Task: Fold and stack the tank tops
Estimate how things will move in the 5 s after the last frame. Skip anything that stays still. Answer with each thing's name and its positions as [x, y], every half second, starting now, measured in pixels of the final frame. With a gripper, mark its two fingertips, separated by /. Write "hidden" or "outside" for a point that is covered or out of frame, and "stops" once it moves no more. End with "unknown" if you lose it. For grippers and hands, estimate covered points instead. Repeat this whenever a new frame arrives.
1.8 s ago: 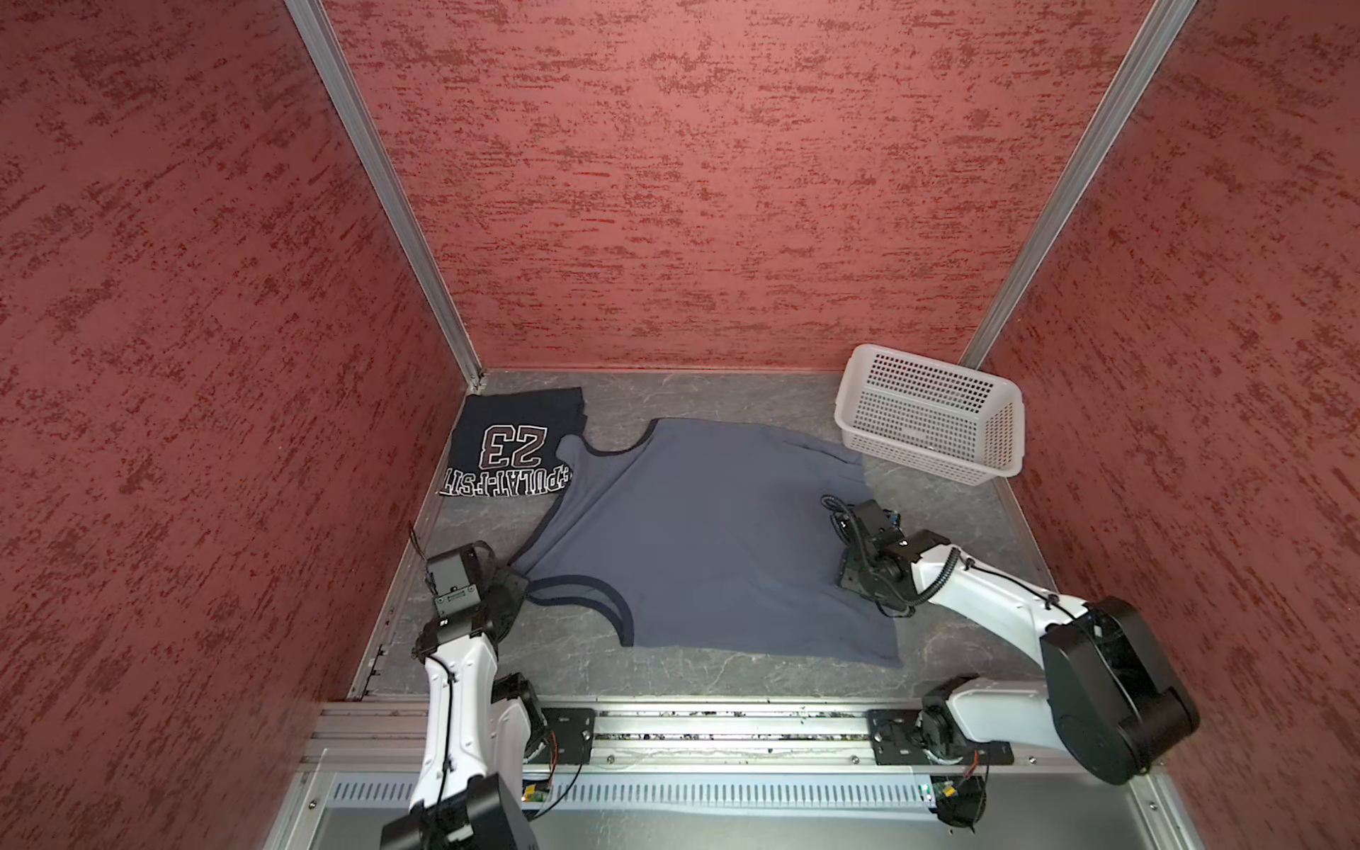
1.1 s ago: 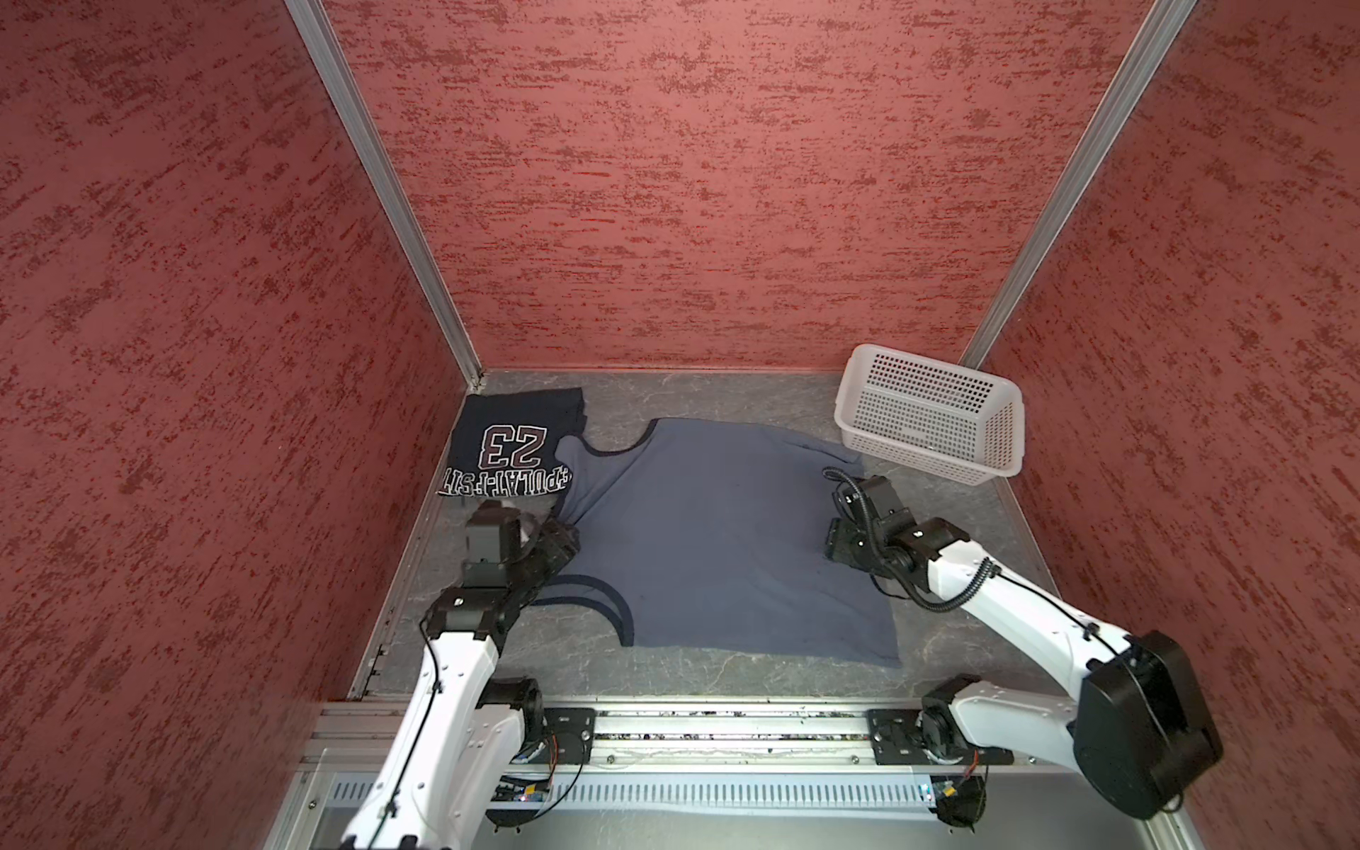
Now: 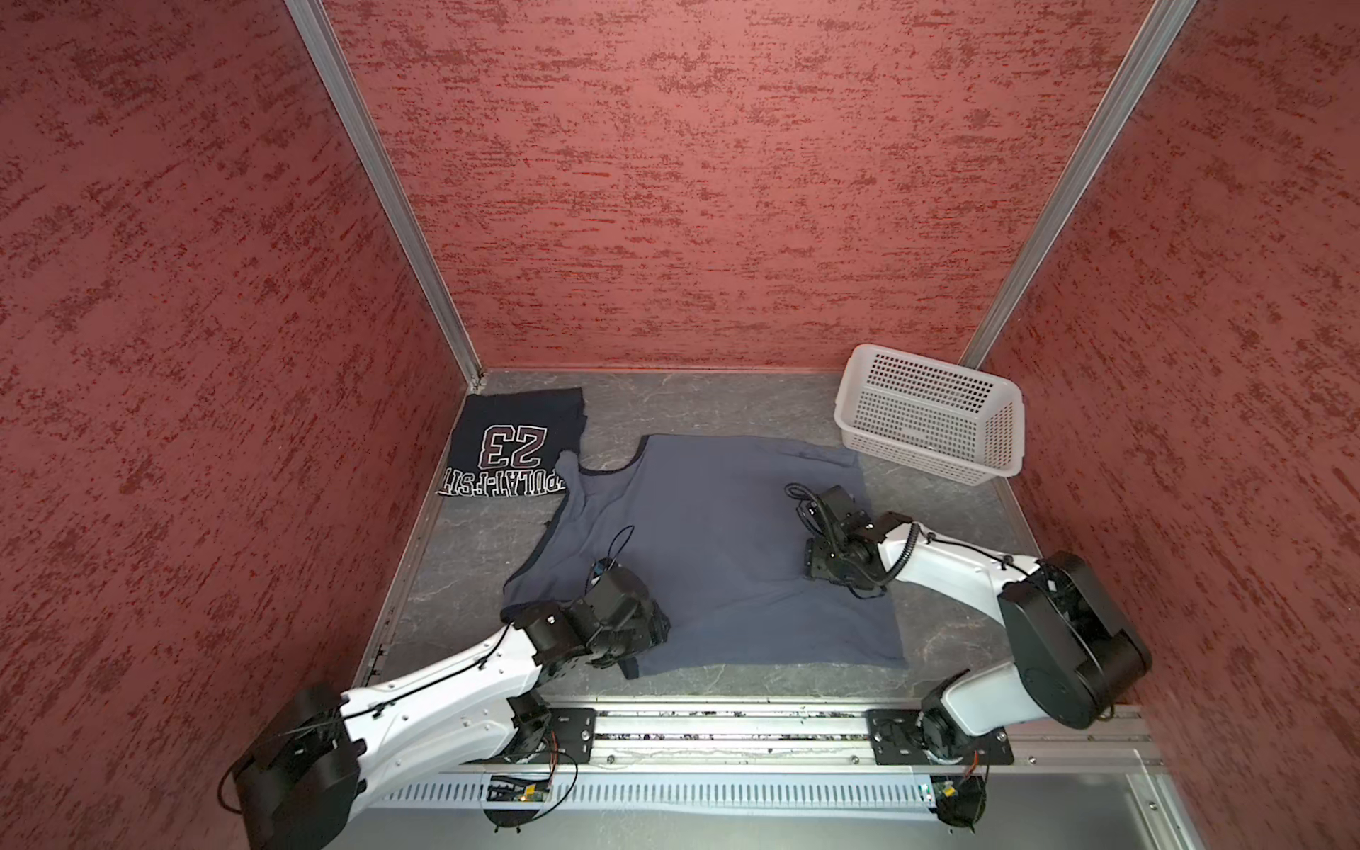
robot's left gripper: [631, 641]/[666, 626] [578, 499]/[610, 477] [557, 464]/[579, 450] [540, 461]/[541, 460] [501, 483]/[527, 461] [574, 420]/[603, 405] [600, 440]/[625, 431] [612, 443]/[618, 440] [601, 442]/[602, 441] [595, 454]/[596, 454] [595, 453]/[595, 452]
robot's right gripper: [809, 568]/[844, 574] [810, 547]/[845, 553] [806, 543]/[841, 549] [808, 539]/[844, 545] [799, 519]/[834, 524] [781, 441]/[813, 445] [772, 435]/[803, 437] [770, 431]/[800, 433] [764, 416]/[792, 418] [775, 426]/[803, 430] [786, 433]/[791, 433]

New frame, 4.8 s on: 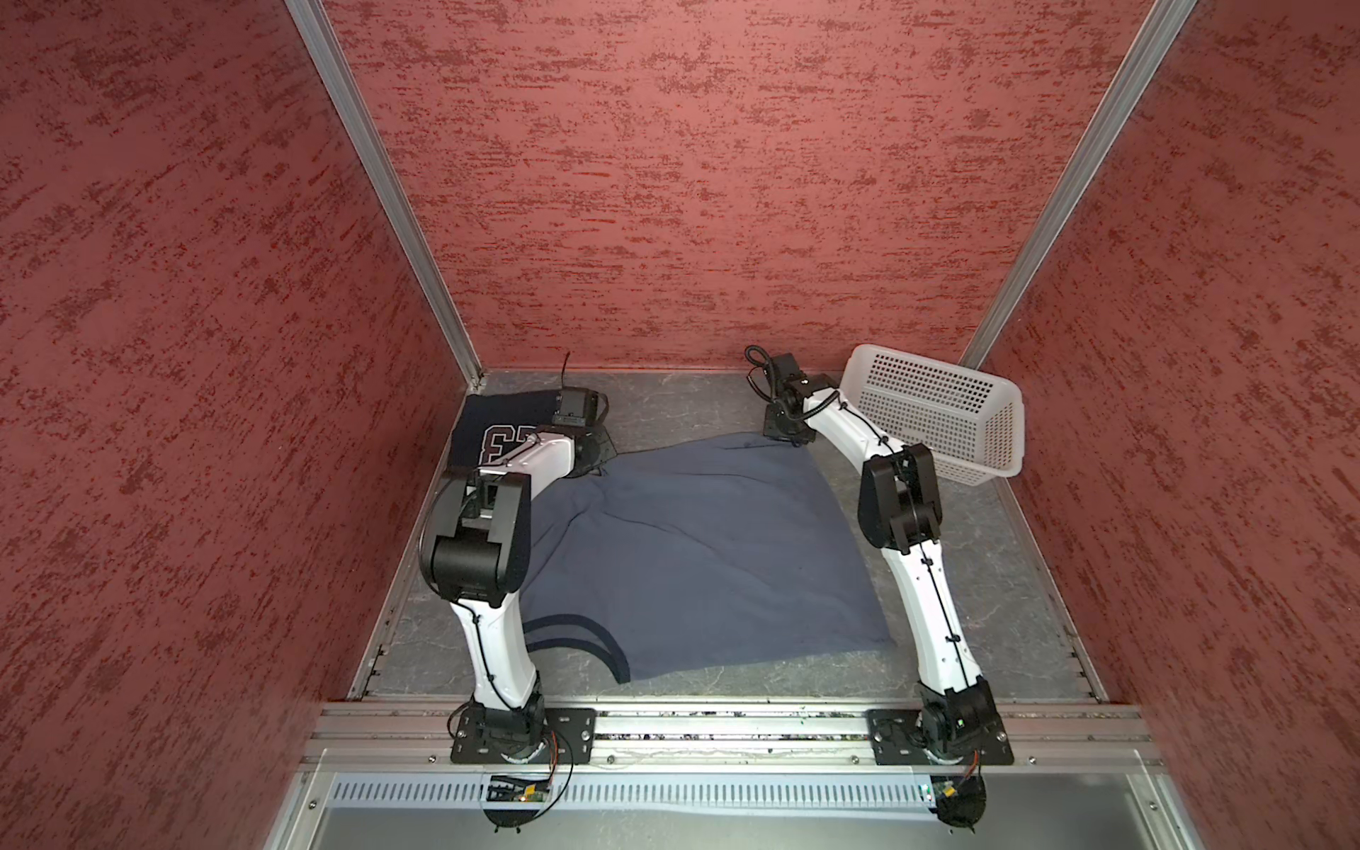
robot's left gripper: [594, 454]/[594, 454] [598, 448]/[598, 447] [611, 435]/[612, 434] [617, 445]/[617, 445] [622, 504]/[628, 504] [604, 513]/[633, 504] [623, 527]/[639, 522] [626, 527]/[626, 527] [619, 493]/[619, 493] [616, 543]/[623, 540] [606, 504]/[635, 493]
robot's right gripper: [780, 432]/[796, 434] [797, 426]/[797, 426] [821, 393]/[821, 393] [832, 413]/[832, 413] [846, 460]/[846, 460] [841, 483]/[860, 490] [832, 495]/[852, 503] [839, 501]/[840, 502] [840, 488]/[840, 488] [844, 518]/[845, 519] [831, 487]/[852, 495]

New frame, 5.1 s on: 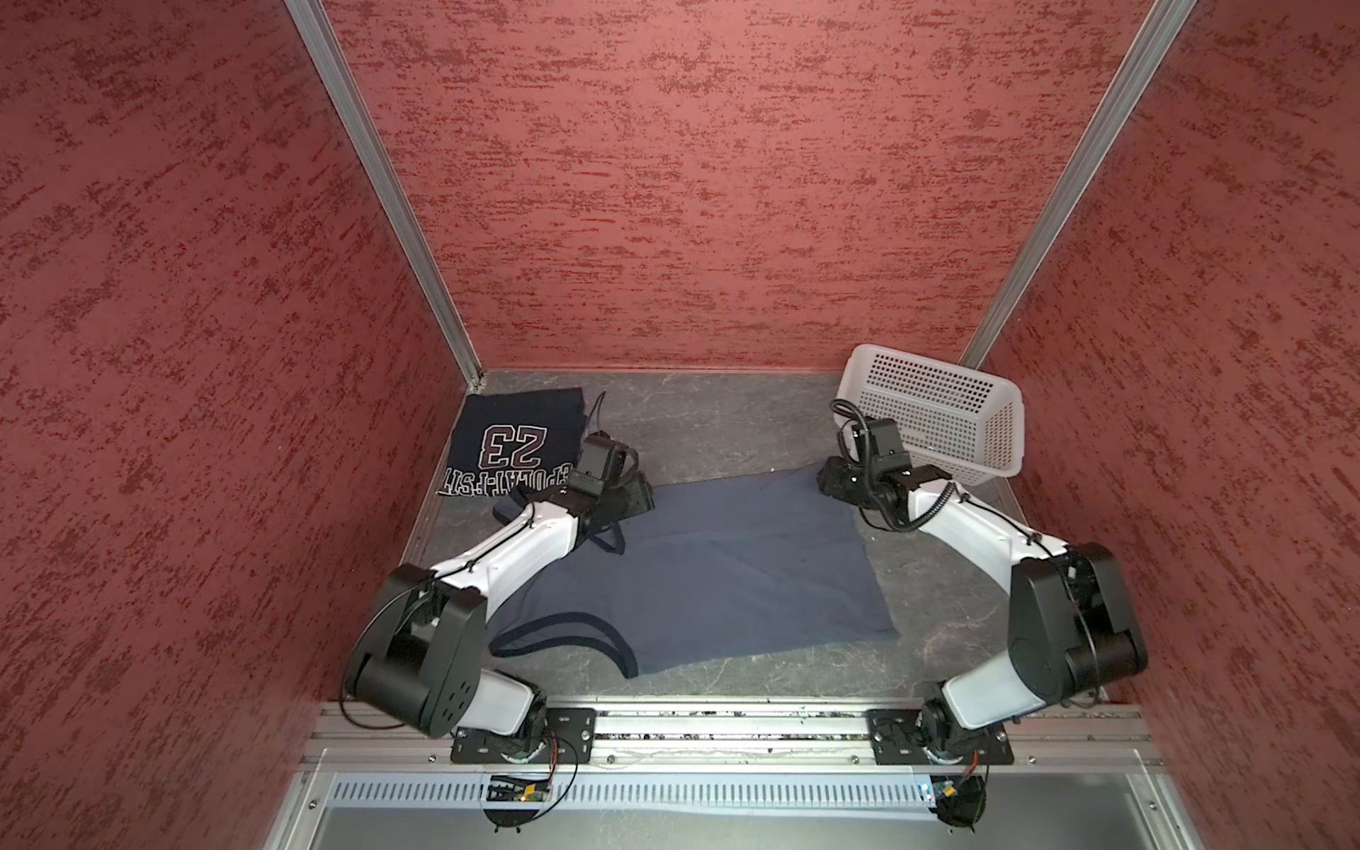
blue-grey tank top: [697, 572] [697, 572] [737, 586] [737, 586] [737, 588] [737, 589] [724, 577] stops
robot's left gripper: [620, 500]/[649, 491] [642, 522]/[670, 513] [620, 518]/[651, 503] [548, 518]/[572, 497] [540, 536]/[545, 532] [531, 546]/[538, 538] [527, 515]/[530, 510] [500, 526]/[526, 487] [569, 550]/[604, 524] [645, 659]/[683, 657] [672, 653]/[679, 652]
robot's right gripper: [816, 478]/[837, 485] [792, 504]/[814, 510] [837, 509]/[858, 519] [838, 511]/[859, 521] [838, 511]/[860, 521] [838, 510]/[861, 521] [829, 504]/[850, 515] [838, 494]/[867, 507] [853, 537]/[883, 553] [865, 578]/[896, 598] [871, 583]/[902, 603]

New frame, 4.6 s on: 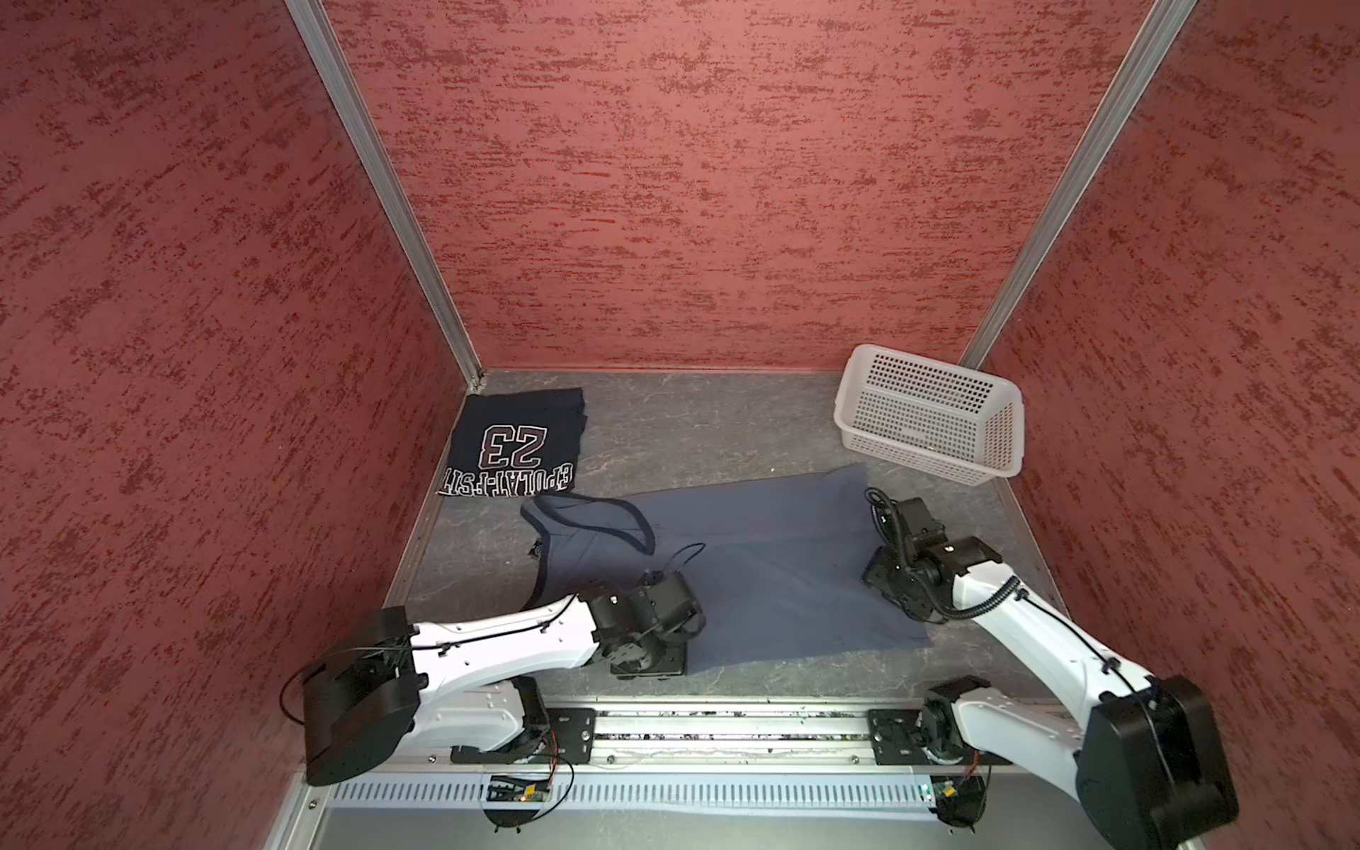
robot's left gripper: [648, 665]/[683, 664] [675, 642]/[678, 642] [659, 578]/[661, 577] [647, 567]/[648, 566] [647, 569]/[649, 568] [672, 614]/[673, 614] [678, 628]/[681, 628] [658, 564]/[662, 562] [659, 548]/[663, 546] [645, 540]/[669, 531] [657, 535]/[687, 528]
robot's right gripper: [867, 579]/[898, 599] [872, 584]/[903, 604] [875, 600]/[905, 620] [870, 629]/[893, 646] [881, 643]/[883, 645] [910, 599]/[910, 599] [913, 570]/[913, 570] [888, 533]/[888, 533] [884, 529]/[884, 529] [875, 516]/[898, 529] [853, 492]/[887, 510]

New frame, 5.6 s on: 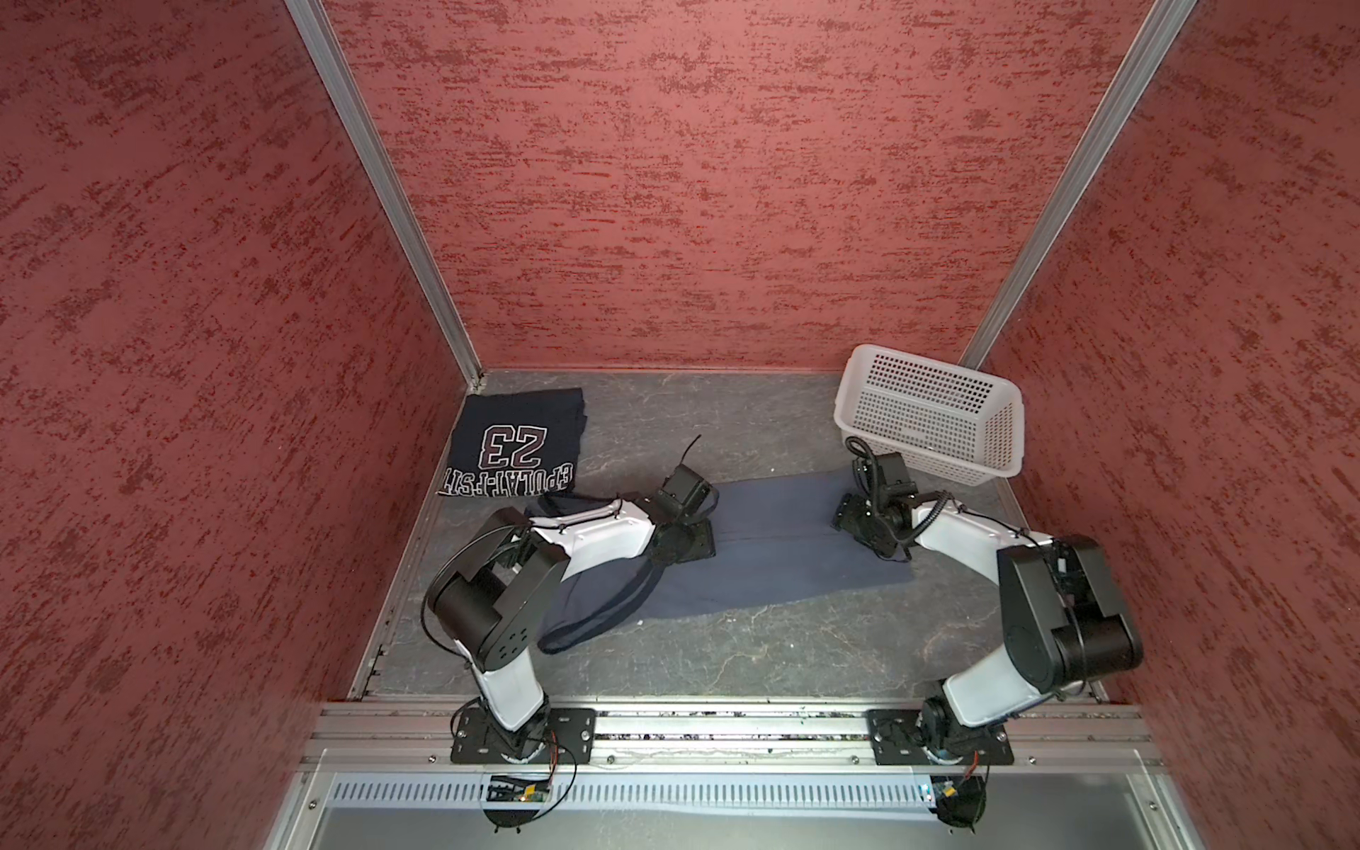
blue-grey tank top: [716, 552] [751, 554] stops
robot's left gripper: [683, 554]/[712, 548] [692, 550]/[727, 549] [561, 649]/[601, 638] [582, 636]/[596, 629] [584, 601]/[586, 600] [574, 586]/[580, 583] [545, 596]/[588, 564] [594, 594]/[632, 579] [599, 478]/[630, 461] [591, 469]/[618, 455] [590, 498]/[608, 489]
robot's right gripper: [834, 521]/[864, 538] [884, 528]/[911, 552] [878, 527]/[905, 550] [874, 527]/[901, 550] [874, 527]/[902, 550] [876, 530]/[905, 552] [879, 514]/[910, 537] [842, 502]/[878, 514] [821, 513]/[857, 520] [823, 529]/[859, 535] [825, 529]/[861, 535]

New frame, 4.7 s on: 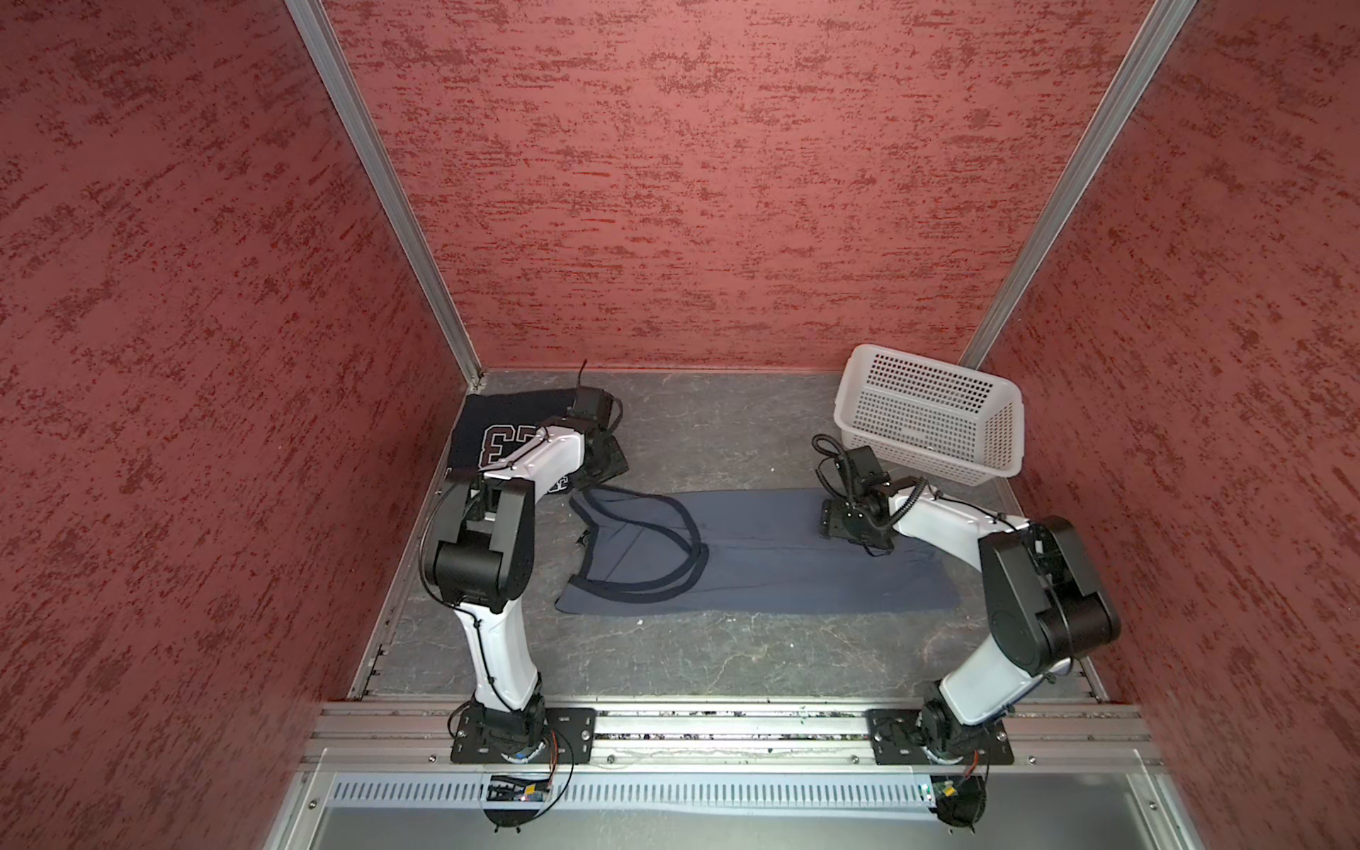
robot's left gripper: [594, 479]/[616, 468] [586, 501]/[604, 493] [579, 509]/[597, 500] [581, 511]/[587, 508] [570, 521]/[571, 521] [573, 532]/[578, 529] [553, 525]/[578, 508] [626, 541]/[658, 529] [641, 516]/[670, 508] [682, 436]/[708, 431] [687, 423]/[714, 419]
robot's right gripper: [824, 529]/[861, 535] [825, 529]/[862, 535] [826, 529]/[862, 535] [826, 531]/[863, 537] [828, 527]/[864, 535] [827, 525]/[864, 533] [833, 513]/[873, 521] [844, 499]/[883, 508] [845, 531]/[884, 541] [814, 568]/[852, 580] [743, 621]/[782, 622]

